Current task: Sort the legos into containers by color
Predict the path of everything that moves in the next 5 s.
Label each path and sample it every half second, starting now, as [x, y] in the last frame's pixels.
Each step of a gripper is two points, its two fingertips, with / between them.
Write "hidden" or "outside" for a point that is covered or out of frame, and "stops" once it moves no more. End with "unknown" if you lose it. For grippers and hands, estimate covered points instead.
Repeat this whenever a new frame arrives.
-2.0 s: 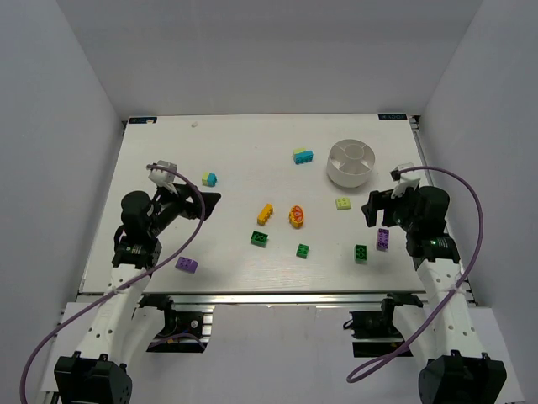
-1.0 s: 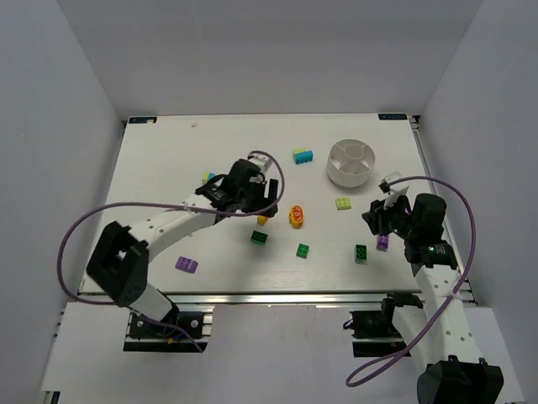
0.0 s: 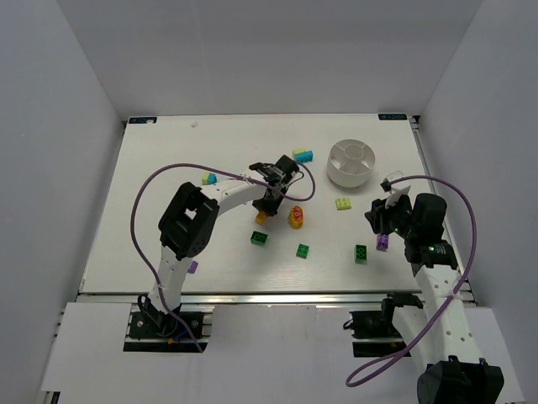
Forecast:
long yellow lego brick: [264, 214] [311, 151] [330, 137] [338, 144] [338, 157] stops
rounded yellow lego with orange pattern: [296, 216] [296, 216] [296, 216] [296, 216] [296, 216] [296, 216] [296, 216] [296, 216] [296, 216] [297, 217] [321, 153]
robot's left gripper: [261, 211]/[267, 214] [301, 161]/[307, 163] [332, 137]/[338, 137] [336, 140]/[342, 139] [331, 145]/[345, 144] [324, 133]/[324, 133] [215, 195]/[238, 202] [197, 193]/[222, 199] stops
robot's right gripper: [366, 213]/[376, 208] [366, 213]/[375, 209] [367, 213]/[376, 209] [367, 213]/[376, 209] [367, 213]/[376, 209] [354, 217]/[358, 214] [294, 212]/[309, 198] [287, 218]/[309, 209] [284, 214]/[305, 207] [289, 216]/[301, 212] [311, 149]/[324, 144]

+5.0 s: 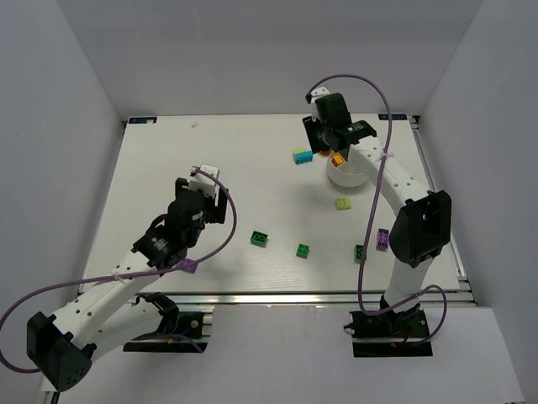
rounded yellow lego with orange pattern: [324, 146] hidden hidden [336, 151] [337, 151] [336, 151] [336, 153] [337, 154] stops
robot's right gripper: [314, 145]/[327, 140] [331, 137]/[344, 132] [330, 141]/[341, 135] [328, 138]/[340, 133] [329, 135]/[341, 130] [327, 138]/[339, 134] [330, 142]/[342, 138] [330, 144]/[343, 139] stops

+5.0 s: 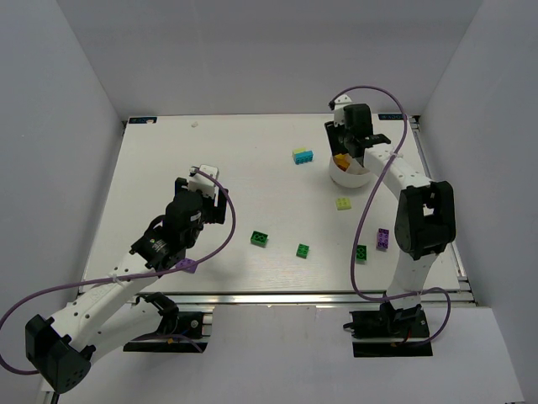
robot's left gripper: [196, 191]/[222, 198] [196, 191]/[222, 198] [196, 191]/[222, 198] [196, 191]/[222, 198] [196, 191]/[222, 198] [196, 191]/[222, 198] [196, 192]/[222, 198] [207, 192]/[224, 195] [228, 200]/[251, 196] [232, 209]/[243, 206] [205, 210]/[227, 214]
robot's right gripper: [334, 146]/[346, 141] [333, 148]/[345, 141] [336, 150]/[347, 142] [335, 153]/[345, 144] [334, 157]/[344, 148] [331, 160]/[347, 145] [317, 148]/[336, 132] [296, 227]/[301, 207] [302, 223]/[310, 204] [304, 220]/[313, 205] [316, 252]/[305, 227]

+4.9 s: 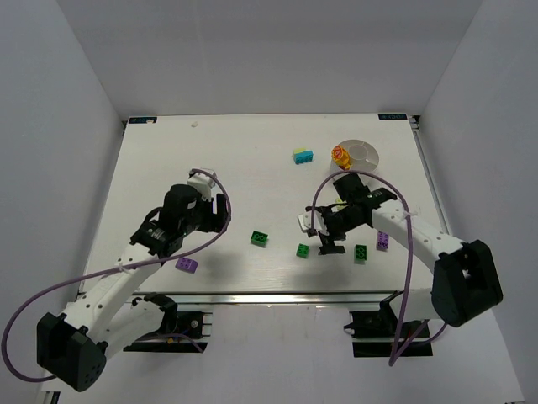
small green lego brick: [303, 251] [303, 251] hidden hidden hidden hidden hidden hidden hidden [362, 172] hidden
robot's left gripper: [207, 212]/[229, 216] [198, 204]/[221, 208] [195, 202]/[219, 207] [195, 202]/[219, 206] [197, 203]/[220, 207] [198, 203]/[221, 207] [197, 202]/[221, 207] [197, 202]/[221, 207] [197, 202]/[221, 206] [206, 203]/[220, 207] [234, 229]/[253, 230]
robot's right gripper: [317, 253]/[308, 228] [311, 259]/[297, 240] [307, 259]/[296, 248] [303, 242]/[300, 232] [346, 168]/[355, 164] [365, 158]/[375, 158] [360, 159]/[370, 158] [360, 157]/[370, 156] [359, 158]/[370, 159] [362, 160]/[372, 159] [343, 223]/[349, 201]

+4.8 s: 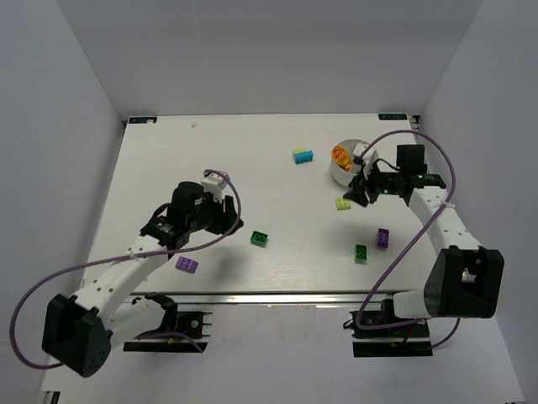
dark green lego brick: [259, 239] [259, 239] [259, 239] [259, 239] [262, 233] hidden hidden [366, 166] [367, 162] [363, 162] [361, 164]
robot's left gripper: [231, 219]/[243, 223] [240, 238]/[260, 224] [251, 239]/[264, 217] [253, 248]/[264, 229] [258, 242]/[263, 234] [293, 199]/[303, 196] [348, 170]/[355, 176] [367, 172]/[370, 180] [365, 158]/[370, 167] [360, 160]/[365, 168] [357, 158]/[363, 166]
robot's right gripper: [343, 197]/[348, 186] [347, 230]/[356, 207] [347, 220]/[364, 199] [351, 215]/[370, 195] [352, 216]/[372, 196] [391, 192]/[391, 192] [402, 193]/[402, 193] [407, 193]/[407, 193] stops

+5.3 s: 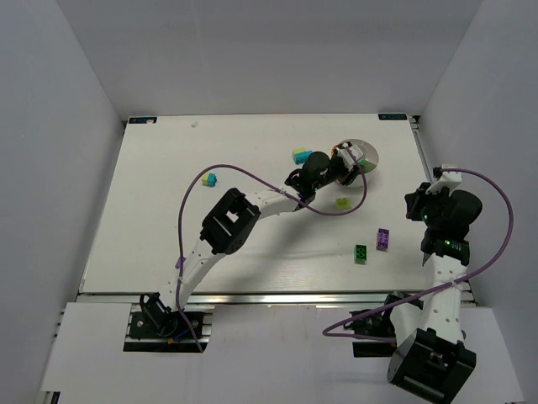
dark green lego brick: [361, 165] hidden [351, 170] stops
robot's left gripper: [356, 156]/[364, 167] [356, 155]/[366, 168] [360, 145]/[361, 147] [252, 190]/[271, 202] [201, 205]/[225, 215] [197, 206]/[221, 214] stops
robot's right gripper: [407, 195]/[407, 195] [405, 195]/[406, 195] [367, 221]/[369, 218] [349, 239]/[365, 229] [353, 250]/[365, 244] [351, 253]/[365, 249] [350, 254]/[362, 250] [348, 243]/[365, 234] [359, 245]/[352, 221] [366, 269]/[351, 247] [367, 260]/[355, 244]

